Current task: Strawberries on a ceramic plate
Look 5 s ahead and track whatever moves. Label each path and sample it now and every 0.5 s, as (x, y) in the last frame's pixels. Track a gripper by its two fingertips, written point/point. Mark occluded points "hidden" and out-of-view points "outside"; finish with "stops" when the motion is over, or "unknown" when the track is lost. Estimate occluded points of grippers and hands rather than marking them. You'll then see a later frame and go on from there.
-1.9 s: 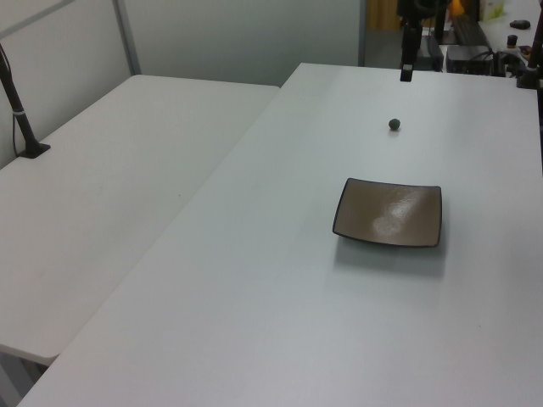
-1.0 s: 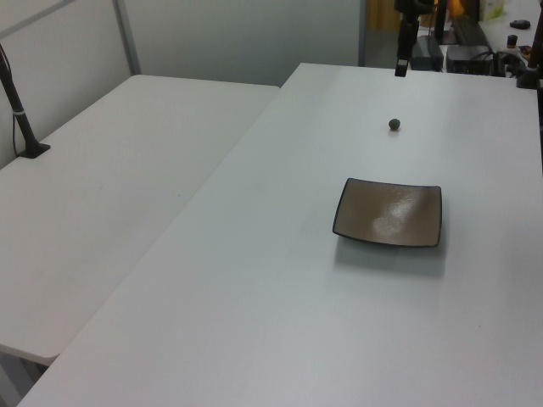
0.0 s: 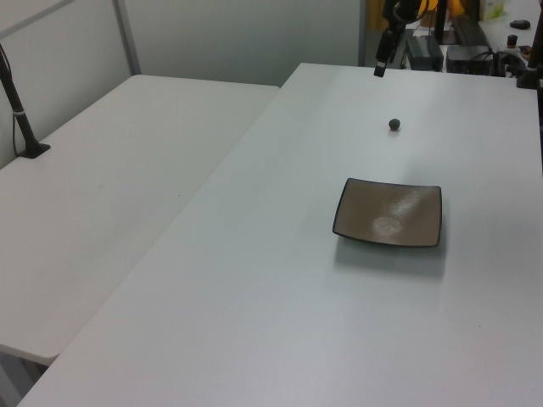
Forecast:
small red and green strawberry: (395, 125) (395, 125) (395, 125) (395, 125) (395, 125) (395, 125) (395, 124) (394, 118) (402, 98) (416, 74) (418, 64)
gripper: (388, 63)/(379, 76) (392, 65)/(384, 79) (386, 78)/(379, 94) (388, 90)/(384, 110) (395, 103)/(395, 123) (393, 112)/(394, 132) (393, 121)/(393, 128) (392, 118)/(392, 126) (398, 97)/(398, 104) (412, 75)/(412, 82) (419, 58)/(420, 63)

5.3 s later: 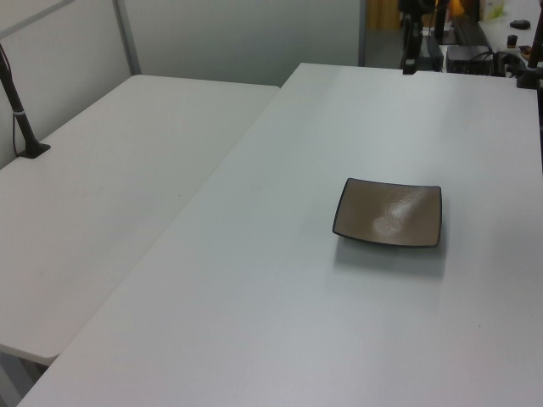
small red and green strawberry: (411, 67) (400, 99) (394, 142) (390, 176) (388, 196) (389, 208) (390, 213) stops
gripper: (407, 69)/(408, 74) (395, 95)/(395, 101) (390, 144)/(389, 151) (388, 176)/(387, 184) (387, 200)/(386, 208) (387, 200)/(384, 212) (379, 173)/(372, 194) (398, 108)/(387, 127) (410, 72)/(396, 89) (413, 62)/(402, 76) (412, 61)/(404, 72)

